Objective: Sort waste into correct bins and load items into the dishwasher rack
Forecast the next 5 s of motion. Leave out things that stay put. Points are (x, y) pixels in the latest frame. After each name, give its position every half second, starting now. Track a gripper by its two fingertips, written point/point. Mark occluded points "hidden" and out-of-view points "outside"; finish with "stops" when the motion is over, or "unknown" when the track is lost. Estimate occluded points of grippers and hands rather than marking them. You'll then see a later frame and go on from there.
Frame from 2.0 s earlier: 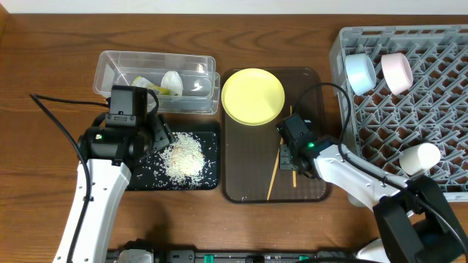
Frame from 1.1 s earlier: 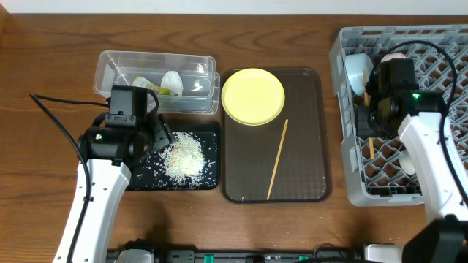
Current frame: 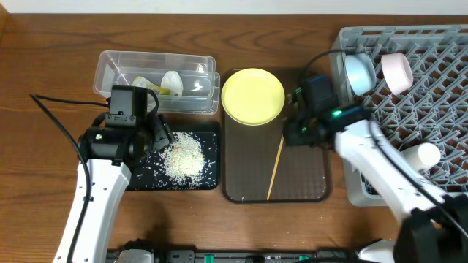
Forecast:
wooden chopstick: (277, 159) (300, 153) (333, 143) (367, 134) hidden hidden hidden hidden hidden hidden hidden
yellow plate: (253, 96) (253, 96) (253, 96) (253, 96) (253, 96) (253, 96) (256, 99) (289, 97) (386, 96) (407, 106) (393, 110)
robot's right gripper: (284, 134)/(302, 132) (279, 157)/(288, 158) (307, 143)/(307, 143) (369, 122)/(369, 122) (355, 109)/(371, 109) (291, 98)/(308, 97) (281, 110)/(287, 111) (314, 102)/(314, 102) (438, 92)/(438, 92) (451, 102)/(451, 102) (393, 94)/(425, 99)

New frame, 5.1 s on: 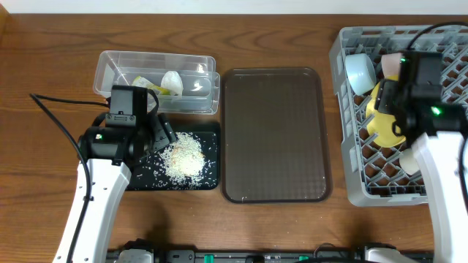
robot's left gripper: (137, 143)/(166, 130) (137, 157)/(172, 148) (131, 168)/(171, 163) (125, 171)/(166, 167) (125, 171)/(166, 167) (126, 172)/(167, 167) (126, 172)/(167, 167) (126, 172)/(167, 167) (123, 170)/(163, 164) (127, 151)/(164, 147) (128, 151)/(165, 148)
robot's right gripper: (388, 90)/(422, 96) (343, 123)/(378, 129) (348, 148)/(387, 154) (353, 157)/(394, 163) (355, 159)/(396, 164) (346, 150)/(387, 149) (338, 151)/(377, 149) stops

